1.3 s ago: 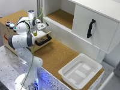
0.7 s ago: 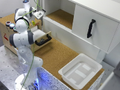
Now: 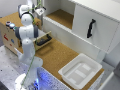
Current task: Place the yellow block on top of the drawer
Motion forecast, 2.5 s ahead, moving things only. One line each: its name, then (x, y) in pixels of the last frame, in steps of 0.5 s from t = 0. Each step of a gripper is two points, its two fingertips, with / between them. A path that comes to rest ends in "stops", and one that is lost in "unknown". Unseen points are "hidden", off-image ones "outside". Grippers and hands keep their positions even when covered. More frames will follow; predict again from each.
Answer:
gripper: (34, 18)/(32, 20) (34, 19)/(33, 21) (34, 17)/(30, 20) (31, 17)/(26, 20) (28, 18)/(23, 21) (27, 17)/(22, 20)

